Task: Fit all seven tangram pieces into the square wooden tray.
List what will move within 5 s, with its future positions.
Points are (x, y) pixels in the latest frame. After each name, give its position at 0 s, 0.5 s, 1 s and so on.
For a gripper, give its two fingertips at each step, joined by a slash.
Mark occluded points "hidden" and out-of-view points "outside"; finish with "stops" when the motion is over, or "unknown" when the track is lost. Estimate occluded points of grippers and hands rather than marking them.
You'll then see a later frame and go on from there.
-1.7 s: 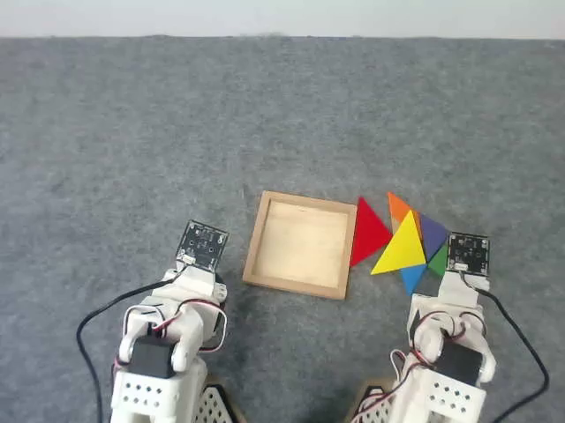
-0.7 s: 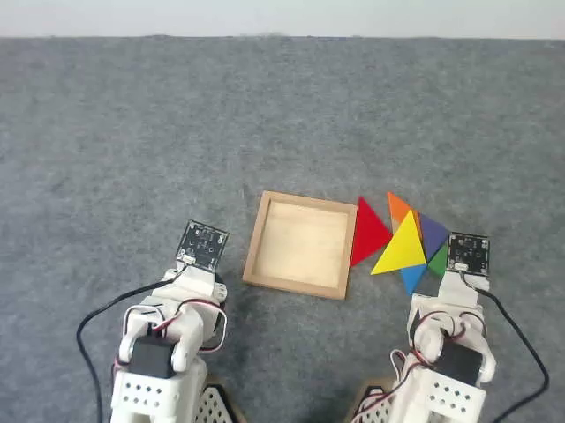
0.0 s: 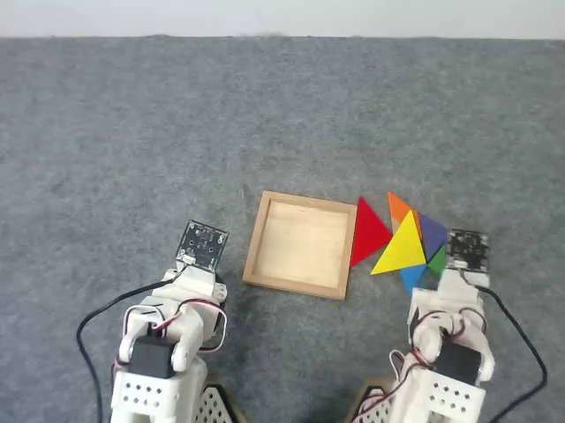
large red triangle: (368, 233) (368, 233) (368, 233) (368, 233) (370, 234) (370, 240) (369, 246) (368, 249) (377, 254) (386, 258) (389, 260)
large yellow triangle: (403, 249) (403, 249) (403, 249) (403, 249) (405, 251) (409, 254) (412, 257) (413, 259) (421, 272) (429, 284) (433, 289)
blue triangle: (411, 272) (411, 272) (411, 272) (411, 272) hidden (413, 276) (413, 277) (413, 278) (410, 291) (407, 303) (405, 308)
right gripper: (438, 294)/(445, 295) (407, 274)/(422, 271) (377, 254)/(398, 248) (346, 234)/(375, 224) (358, 231)/(390, 226) (360, 236)/(395, 231) (353, 243)/(391, 235) (348, 248)/(388, 236) (357, 256)/(395, 245) (366, 264)/(402, 255) (370, 267)/(405, 258)

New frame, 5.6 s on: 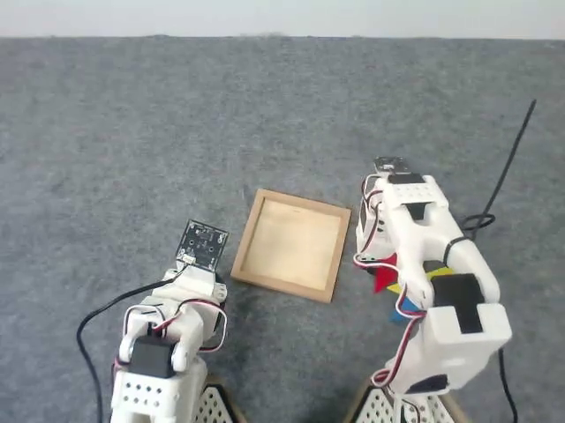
large red triangle: (389, 260) (390, 258) (391, 256) (391, 255) (390, 250) (389, 242) (388, 239) (388, 239) (388, 239) (388, 240) (385, 242)
right gripper: (371, 266)/(405, 258) (371, 264)/(406, 258) (373, 260)/(406, 255) (373, 256)/(405, 251) (373, 247)/(406, 243) (376, 231)/(408, 227) (374, 234)/(406, 229) (372, 240)/(404, 235) (372, 240)/(404, 234) (371, 239)/(402, 234) (369, 242)/(398, 235)

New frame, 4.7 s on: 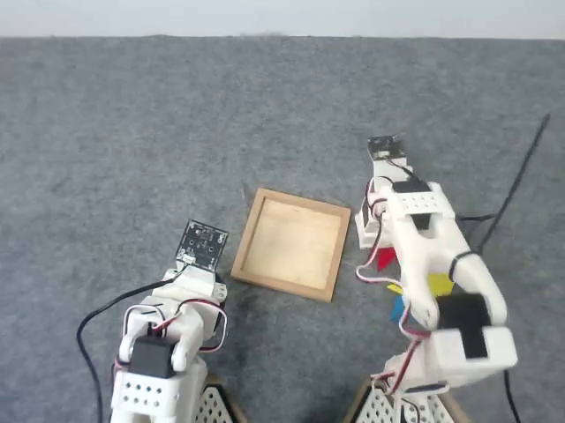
large red triangle: (388, 241) (383, 242) (379, 240) (376, 237) (376, 243) (380, 253) (380, 254) (383, 253) (386, 252) stops
right gripper: (371, 239)/(401, 234) (368, 243)/(396, 235) (365, 238)/(394, 228) (361, 233)/(392, 222) (360, 245)/(391, 234) (363, 251)/(394, 244) (364, 253)/(395, 247) (367, 248)/(397, 241) (371, 242)/(398, 232) (371, 242)/(398, 230) (375, 239)/(400, 228)

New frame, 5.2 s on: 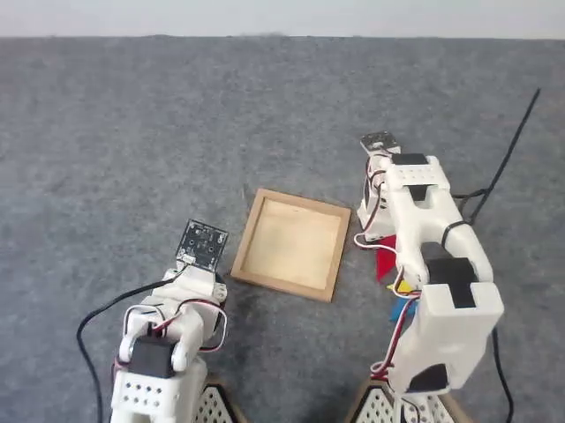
large red triangle: (391, 250) (392, 262) (389, 262) (388, 256) (362, 246) (316, 232) (286, 227) (280, 236) (275, 240) (272, 239) (269, 238)
right gripper: (378, 237)/(402, 227) (379, 252)/(404, 245) (380, 258)/(395, 254) (383, 251)/(393, 250) (357, 239)/(367, 238) (310, 227)/(320, 224) (281, 219)/(293, 215) (278, 216)/(295, 214) (281, 220)/(301, 218) (294, 233)/(311, 229) (306, 246)/(320, 240)

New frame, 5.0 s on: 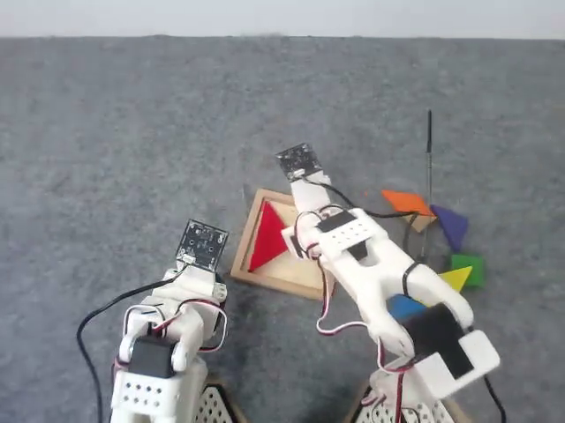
square wooden tray: (291, 245) (288, 250) (294, 253) (322, 255) stops
large red triangle: (269, 238) (262, 242) (269, 245) (295, 254) stops
orange parallelogram: (408, 203) (408, 203) (408, 203) (408, 203) hidden hidden (407, 203) (402, 200) (386, 193) hidden hidden
right gripper: (306, 246)/(320, 240) (308, 254)/(321, 246) (330, 261)/(342, 253) (360, 249)/(371, 241) (382, 214)/(402, 204) (390, 208)/(416, 191) (395, 208)/(417, 193) (393, 203)/(413, 189) (377, 191)/(396, 179) (336, 252)/(349, 234) (334, 257)/(349, 242)

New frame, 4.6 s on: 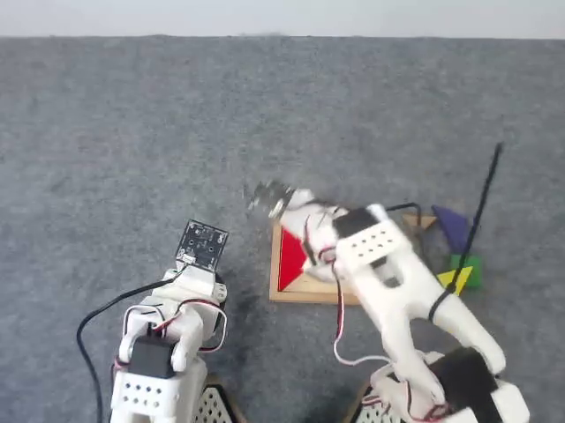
orange parallelogram: hidden hidden (347, 237) (336, 234) hidden hidden hidden hidden (324, 230) (321, 232) (320, 234)
right gripper: (329, 269)/(341, 249) (335, 254)/(351, 240) (339, 237)/(358, 226) (328, 241)/(343, 224) (329, 245)/(343, 227) (330, 250)/(343, 231) (329, 253)/(340, 233) (324, 245)/(334, 225) (321, 241)/(330, 218) (324, 233)/(334, 208) (334, 231)/(347, 210)

